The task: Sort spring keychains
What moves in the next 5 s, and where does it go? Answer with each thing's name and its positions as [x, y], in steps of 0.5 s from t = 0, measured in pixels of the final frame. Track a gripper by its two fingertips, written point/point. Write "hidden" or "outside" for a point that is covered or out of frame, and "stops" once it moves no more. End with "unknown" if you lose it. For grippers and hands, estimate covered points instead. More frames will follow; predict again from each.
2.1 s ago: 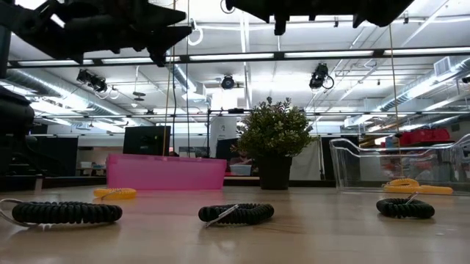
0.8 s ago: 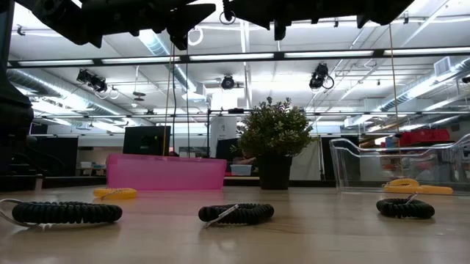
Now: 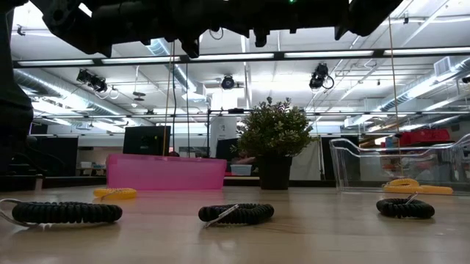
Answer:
black spring keychain: [215, 15] [211, 23] [187, 57] [171, 96] [163, 114] hidden hidden hidden hidden hidden hidden
robot's left gripper: [226, 11]/[224, 8] [222, 22]/[222, 21] [195, 54]/[195, 54] [172, 107]/[173, 108] [164, 113]/[169, 117] [157, 122]/[163, 126] [164, 118]/[170, 120] [178, 108]/[182, 106] [170, 107]/[172, 104] [139, 136]/[131, 130] [130, 171]/[116, 169]
robot's right gripper: [203, 15]/[203, 15] [206, 18]/[210, 24] [228, 14]/[233, 25] [228, 13]/[233, 25] [229, 14]/[233, 25] [228, 14]/[233, 25] [229, 14]/[234, 26] [260, 7]/[259, 22] [277, 10]/[272, 26] [274, 22]/[271, 36] [275, 23]/[271, 36]

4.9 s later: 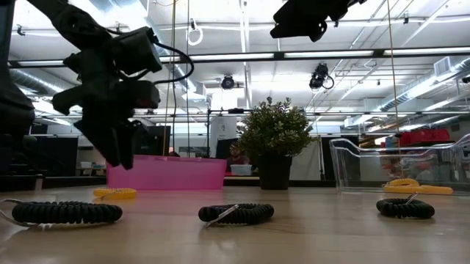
yellow spring keychain: [115, 194] [114, 194] [125, 194] [125, 194] [125, 194] [154, 185] [178, 148] [191, 110] [196, 81] [201, 58] [204, 58]
robot's left gripper: [129, 166]/[116, 164] [124, 194]/[108, 194] [137, 181]/[137, 181] [142, 178]/[138, 178] [140, 191]/[126, 193] [143, 186]/[142, 186] [184, 144]/[184, 144] [183, 90]/[183, 90] [193, 53]/[193, 53] stops
robot's right gripper: [275, 23]/[271, 36] [275, 23]/[271, 36] [275, 23]/[271, 36] [274, 22]/[271, 36] [274, 22]/[271, 36] [272, 19]/[269, 33] [268, 28]/[270, 37] [261, 32]/[268, 41] [239, 25]/[246, 37] [214, 41]/[223, 53] [203, 51]/[212, 61]

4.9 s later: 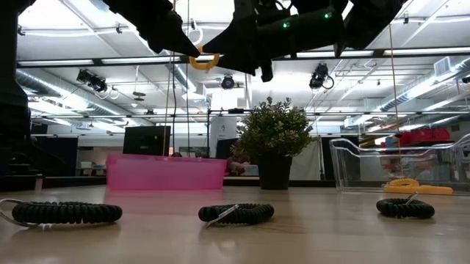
yellow spring keychain: [204, 57] [205, 62] [255, 75] [304, 91] [343, 125] [383, 160] [406, 180] stops
black spring keychain: [405, 208] [405, 208] [405, 208] [405, 208] [405, 208] [405, 208] [405, 208] [405, 208] [405, 208] [373, 182] [320, 138]
robot's left gripper: [195, 50]/[195, 51] [195, 51]/[195, 51] [186, 47]/[189, 53] [170, 44]/[171, 48] stops
robot's right gripper: [203, 51]/[213, 63] [207, 63]/[208, 64] [236, 69]/[236, 70] [308, 81]/[308, 81] [359, 97]/[361, 97] [357, 103]/[367, 102] [339, 80]/[340, 89] [337, 62]/[331, 72] [380, 145]/[361, 147] [397, 219]/[377, 209] [374, 205]/[373, 205]

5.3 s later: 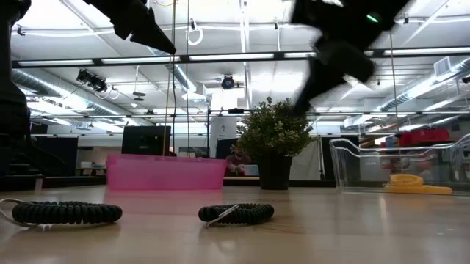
black spring keychain: [288, 112] [261, 79] [235, 46] [220, 34] [215, 35] [209, 36] [204, 42] [189, 64] [174, 90] [164, 112] [155, 135]
robot's left gripper: [170, 44]/[172, 49] [178, 40]/[180, 41] [183, 35]/[185, 34] [189, 32]/[191, 30] [205, 39]/[207, 38] [202, 41]/[205, 41] [202, 44]/[202, 44] [183, 60]/[183, 61] [165, 95]/[165, 96] [161, 119]/[163, 121] [156, 123]/[162, 130]
robot's right gripper: [298, 117]/[298, 116] [247, 9]/[247, 9] [230, 26]/[230, 26] [224, 33]/[224, 32] [214, 31]/[214, 31] [212, 29]/[213, 29] [209, 28]/[210, 26] [217, 39]/[226, 20] [219, 39]/[229, 21] stops

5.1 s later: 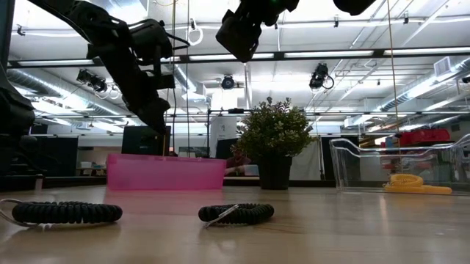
black spring keychain: [236, 214] [236, 214] [236, 214] [236, 214] [241, 211] [247, 206] [253, 202] [245, 152] [233, 92] [222, 31] [221, 31]
robot's left gripper: [157, 124]/[163, 131] [168, 103]/[173, 104] [165, 78]/[168, 75] [165, 78]/[168, 75] [164, 79]/[167, 77] [164, 79]/[167, 77] [164, 80]/[167, 77] [165, 78]/[168, 75] [181, 29]/[175, 15] [203, 29]/[199, 17] [213, 37]/[211, 27]
robot's right gripper: [222, 38]/[232, 21] [227, 27]/[240, 14] outside [242, 30]/[238, 52] [257, 145]/[251, 153] [254, 233]/[251, 224] [255, 218]/[255, 217] [248, 54]/[248, 54] [237, 23]/[238, 23] [226, 25]/[227, 25] [223, 23]/[223, 22]

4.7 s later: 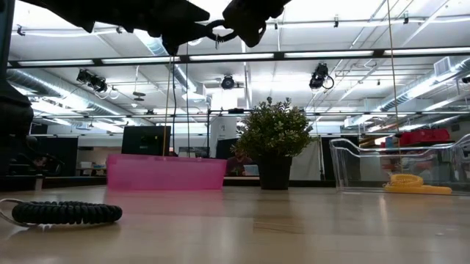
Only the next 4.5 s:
black spring keychain: [222, 31] [220, 31] [218, 37] [193, 79] [173, 112] [166, 122] hidden hidden hidden hidden
robot's left gripper: [209, 30]/[206, 18] [213, 38]/[212, 34] [210, 43]/[210, 42] [189, 81]/[189, 81] [169, 109]/[170, 110] [158, 116]/[161, 119] [158, 117]/[161, 121] [169, 95]/[171, 95] [157, 62]/[157, 59] [154, 62]/[154, 59]
robot's right gripper: [225, 24]/[226, 24] [223, 23]/[223, 22] [223, 25]/[228, 19] [235, 31]/[245, 18] [235, 31]/[245, 19] [235, 31]/[245, 19] [229, 30]/[240, 19] [197, 22]/[208, 20] [173, 23]/[178, 37] [129, 111]/[136, 122]

